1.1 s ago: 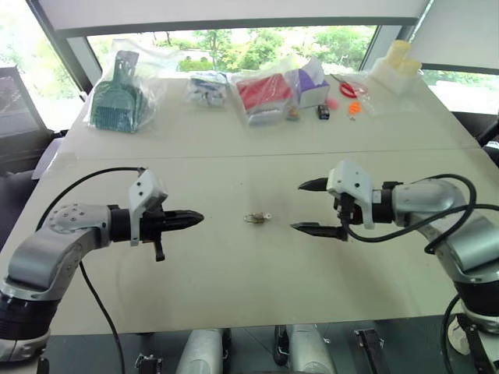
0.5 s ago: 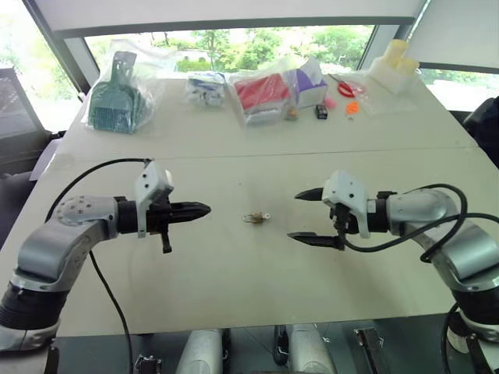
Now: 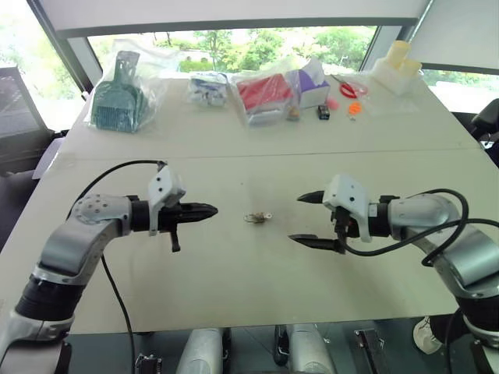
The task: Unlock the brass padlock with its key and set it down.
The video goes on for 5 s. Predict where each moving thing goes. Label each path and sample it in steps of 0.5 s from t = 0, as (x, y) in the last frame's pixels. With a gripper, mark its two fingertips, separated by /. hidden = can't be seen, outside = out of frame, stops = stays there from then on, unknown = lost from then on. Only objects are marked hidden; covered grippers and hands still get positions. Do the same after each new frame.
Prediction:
brass padlock: (255, 218) (255, 218) (255, 217) (257, 218) (237, 201) (235, 188) (237, 185) (238, 182) stops
small silver key: (267, 216) (268, 216) (267, 216) (269, 217) (250, 200) (249, 187) (251, 185) (252, 182) stops
left gripper: (218, 210)/(218, 212) (242, 197)/(249, 230) (256, 203)/(260, 234) (260, 213)/(261, 224) (240, 195)/(240, 207) (238, 182)/(238, 193) (240, 179)/(241, 191) (241, 176)/(241, 188) stops
right gripper: (296, 199)/(288, 236) (299, 199)/(289, 235) (306, 201)/(292, 238) (309, 201)/(295, 238) (284, 178)/(274, 217) (259, 161)/(254, 197) (250, 173)/(249, 186) (248, 180)/(248, 183) (248, 173)/(249, 182) (244, 164)/(247, 194) (241, 173)/(245, 184)

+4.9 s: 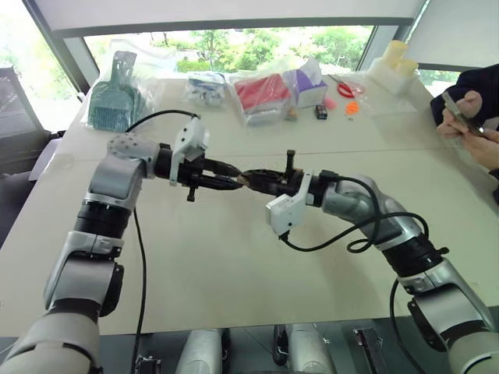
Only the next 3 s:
brass padlock: (239, 180) (235, 181) (234, 181) (234, 180) (235, 179) (241, 185) (252, 196)
small silver key: (253, 181) hidden hidden hidden hidden hidden (265, 197)
left gripper: (242, 174)/(242, 185) (242, 167)/(243, 193) (235, 163)/(236, 183) (231, 176)/(231, 178) (230, 181)/(230, 183) (225, 187)/(224, 190) (218, 198)/(217, 200)
right gripper: (242, 173)/(246, 184) (238, 174)/(244, 185) (238, 174)/(243, 185) (238, 174)/(242, 184) (237, 174)/(242, 184) (243, 178)/(248, 191) (252, 186)/(257, 202)

